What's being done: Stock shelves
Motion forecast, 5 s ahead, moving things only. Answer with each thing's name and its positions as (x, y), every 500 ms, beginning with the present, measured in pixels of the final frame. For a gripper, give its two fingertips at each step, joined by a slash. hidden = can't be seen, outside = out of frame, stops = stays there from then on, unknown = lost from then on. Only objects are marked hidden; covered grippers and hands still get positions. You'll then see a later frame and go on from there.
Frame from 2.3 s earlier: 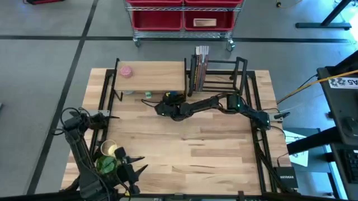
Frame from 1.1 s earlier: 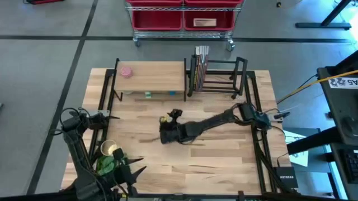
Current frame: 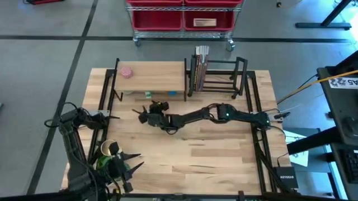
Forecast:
right gripper: (152, 100)/(161, 102) (145, 97)/(155, 94) (145, 95)/(153, 93) (146, 91)/(154, 90) (147, 88)/(154, 87) (147, 86)/(155, 85) (147, 84)/(155, 84) (147, 84)/(155, 84) (147, 84)/(155, 84) (147, 93)/(154, 93) (146, 105)/(153, 104)

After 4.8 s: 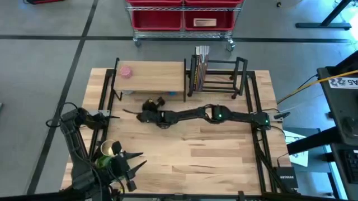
left gripper: (144, 153)/(147, 161) (142, 153)/(145, 160) (140, 138)/(143, 146) (137, 90)/(139, 98) (129, 68)/(124, 77) (128, 67)/(121, 75) (129, 67)/(121, 75) (129, 67)/(122, 76) (131, 68)/(123, 76) stops
right gripper: (147, 100)/(154, 100) (148, 117)/(155, 116) (162, 151)/(167, 146) (173, 158)/(176, 152) (175, 162)/(174, 154) stops

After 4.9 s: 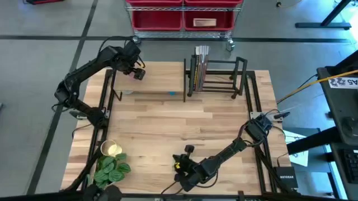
leafy green plant: (111, 170) (111, 170) (111, 170) (111, 170) (111, 170) (110, 171) (106, 176) (103, 179) stops
left gripper: (131, 68)/(124, 75) (133, 68)/(126, 76) (134, 70)/(127, 78) (137, 92)/(130, 99) (137, 140)/(129, 147) (135, 162)/(127, 168) (132, 170)/(122, 175) (129, 167)/(120, 173) (129, 164)/(120, 170) (132, 164)/(124, 171) (133, 164)/(125, 170)
right gripper: (175, 162)/(173, 155) (175, 162)/(173, 154) (175, 162)/(173, 154) (177, 162)/(175, 154) (183, 162)/(180, 155) stops

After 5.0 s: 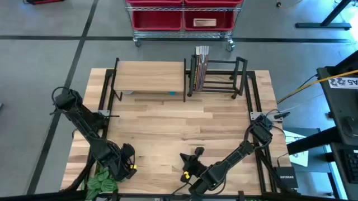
left gripper: (133, 164)/(125, 170) (134, 162)/(125, 171) (134, 160)/(124, 170) (133, 159)/(122, 170) (133, 157)/(121, 169) (130, 154)/(119, 164) (130, 143)/(120, 153) (134, 121)/(127, 132) (136, 102)/(133, 114) (136, 97)/(131, 105) (136, 92)/(130, 97)

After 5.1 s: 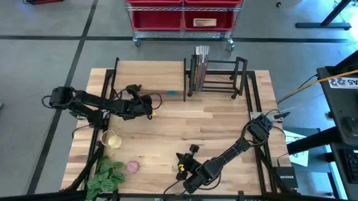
wooden shelf with black legs: (149, 78) (149, 78) (151, 80) (150, 80) (150, 80) (150, 80) (150, 80) (150, 84) (151, 94) (153, 104) (155, 111)
left gripper: (136, 91)/(130, 95) (135, 92)/(129, 95) (135, 95)/(129, 98) (134, 97)/(128, 100) (137, 104)/(131, 107) (133, 98)/(131, 107) (134, 89)/(133, 100) (135, 87)/(134, 97) (134, 97)/(134, 105) (136, 104)/(136, 113) (139, 102)/(142, 113)
right gripper: (178, 160)/(176, 154) (178, 160)/(176, 154) (178, 160)/(176, 154) (178, 160)/(176, 154) (178, 160)/(176, 154) (178, 160)/(176, 154) (178, 160)/(176, 154) (178, 160)/(176, 154) (180, 161)/(177, 154) (180, 157)/(177, 150) (176, 144)/(174, 137)

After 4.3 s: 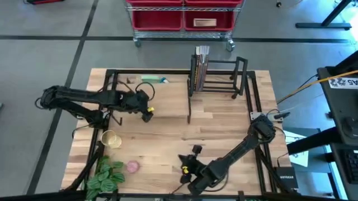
wooden shelf with black legs: (152, 102) (154, 108) (157, 114) (158, 119) stops
left gripper: (135, 105)/(134, 113) (138, 103)/(139, 113) (141, 101)/(145, 113) (139, 97)/(144, 109) (128, 87)/(134, 99) (123, 80)/(130, 94) (123, 80)/(130, 94) (124, 82)/(131, 95) (125, 83)/(132, 96) (127, 84)/(133, 95) (129, 84)/(134, 93)
right gripper: (181, 162)/(178, 155) (178, 149)/(175, 142) (174, 136)/(172, 129) (169, 109)/(169, 101) (166, 79)/(172, 72) (162, 81)/(172, 75) (162, 84)/(171, 78) (163, 87)/(171, 80) (164, 89)/(171, 81) stops

